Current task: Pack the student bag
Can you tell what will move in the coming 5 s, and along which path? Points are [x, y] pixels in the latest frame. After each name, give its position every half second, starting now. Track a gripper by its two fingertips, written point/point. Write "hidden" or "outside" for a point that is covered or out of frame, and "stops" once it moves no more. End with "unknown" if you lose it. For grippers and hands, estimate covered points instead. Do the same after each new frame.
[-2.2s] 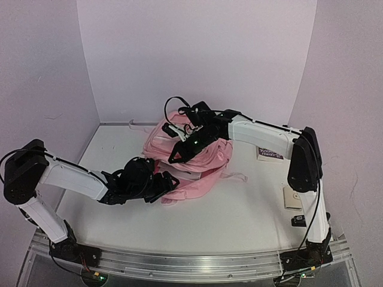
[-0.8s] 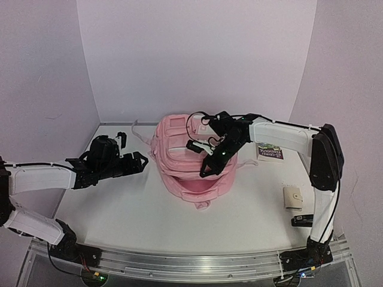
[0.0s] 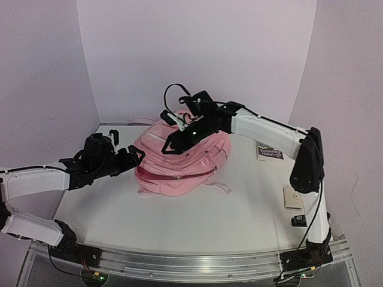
left gripper: [145, 153]/[144, 155] [159, 157]/[159, 159] [157, 176]/[156, 179] [162, 179]/[161, 182] [179, 180]/[178, 184] [195, 182]/[195, 185] [204, 180]/[205, 183] [204, 175]/[207, 178] [204, 171]/[207, 173] [204, 170]/[206, 172] [196, 170]/[199, 172]
right gripper: [162, 151]/[164, 154] [215, 147]/[217, 149] [217, 146]/[219, 147] [224, 150]/[225, 152] [225, 154]/[226, 156] [226, 159]/[227, 160] [226, 161]/[228, 163] [225, 162]/[227, 164] [224, 162]/[226, 164] [223, 162]/[225, 164] [227, 157]/[229, 159]

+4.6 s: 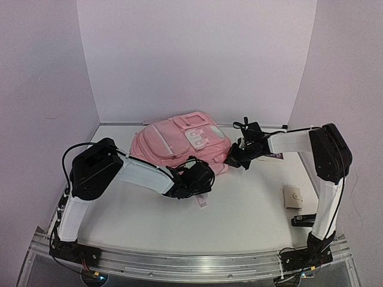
pink backpack: [180, 149] [183, 149] [185, 152] [186, 157] [188, 158] stops
left gripper: [203, 170]/[206, 172] [194, 171]/[197, 172] [184, 180]/[186, 182] [188, 188]/[190, 190] [199, 190]/[200, 193] [207, 192]/[208, 194] [208, 189]/[209, 192] [197, 189]/[198, 191] [193, 187]/[195, 189] [209, 186]/[210, 188] [207, 186]/[208, 189]
right gripper: [223, 162]/[225, 164] [228, 156]/[229, 157] [231, 148]/[234, 151] [225, 133]/[239, 142] [218, 163]/[232, 171] [210, 178]/[222, 186] [209, 179]/[212, 181] [217, 174]/[219, 176] [219, 161]/[227, 166] [221, 169]/[231, 175] [219, 175]/[223, 177]

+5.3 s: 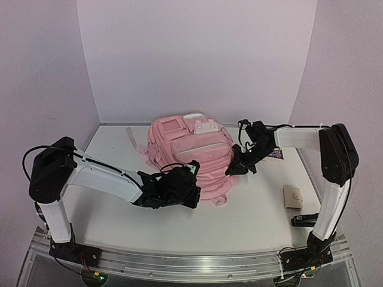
left gripper: [198, 188]/[199, 190] [203, 188]/[204, 190] [208, 188]/[209, 191] [210, 189]/[211, 191] [202, 187]/[204, 189] [183, 179]/[184, 182] [168, 172]/[169, 174] [161, 167]/[162, 169] [159, 164]/[159, 166] [165, 168]/[164, 171] [164, 165]/[164, 167]
right gripper: [225, 173]/[227, 175] [223, 174]/[229, 177] [221, 174]/[230, 179] [222, 175]/[229, 179] [228, 176]/[230, 178] [233, 177]/[235, 178] [235, 177]/[236, 178] [232, 165]/[237, 168] [226, 141]/[238, 145] [221, 151]/[233, 156] [212, 167]/[223, 172]

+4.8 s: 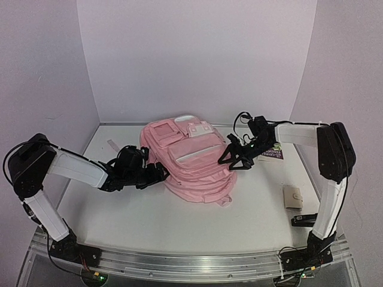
pink backpack: [189, 158] [194, 159] [195, 159] [193, 161] [190, 163] [189, 164] [189, 165] [190, 167] [190, 169] stops
left gripper: [169, 173]/[168, 175] [157, 152]/[157, 155] [163, 153]/[162, 155] [163, 155]/[162, 157] [161, 157]/[160, 159] [160, 158]/[159, 160] [161, 159]/[161, 162] [161, 165]/[161, 167] [156, 175]/[156, 177] [156, 177]/[156, 179] [165, 187]/[165, 189]
right gripper: [218, 163]/[229, 169] [203, 174]/[214, 176] [219, 156]/[231, 158] [222, 154]/[230, 157] [222, 157]/[226, 159] [221, 162]/[223, 163] [222, 165]/[224, 167] [225, 165]/[227, 166] [225, 166]/[227, 168] stops

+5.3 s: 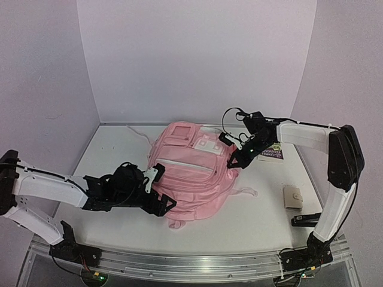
pink backpack: [192, 170] [197, 172] [188, 169] [184, 168] [184, 166] [185, 165] [183, 164] stops
left gripper: [177, 202]/[175, 204] [194, 215]/[193, 217] [178, 198]/[177, 201] [189, 202]/[188, 205] [194, 200]/[194, 203] [196, 195]/[195, 198] [188, 190]/[188, 192] [184, 185]/[183, 188] [205, 191]/[205, 194] [210, 188]/[211, 191] [213, 184]/[214, 187]
right gripper: [227, 166]/[229, 168] [233, 166]/[235, 167] [220, 167]/[221, 169] [216, 167]/[218, 169] [217, 170]/[219, 172] [213, 181]/[216, 183] [206, 180]/[208, 182] [202, 174]/[205, 177] [210, 163]/[218, 165] [209, 167]/[218, 171] [207, 168]/[218, 173]

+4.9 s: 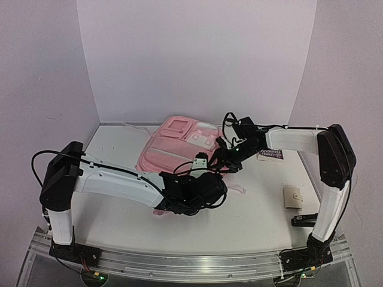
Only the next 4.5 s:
left gripper: [213, 184]/[215, 187] [210, 181]/[212, 183] [210, 179]/[212, 181] [212, 176]/[214, 179] [214, 175]/[215, 177] [215, 174]/[217, 176] [217, 175]/[219, 177] [216, 175]/[218, 177] [210, 177]/[212, 179] [202, 179]/[204, 181]

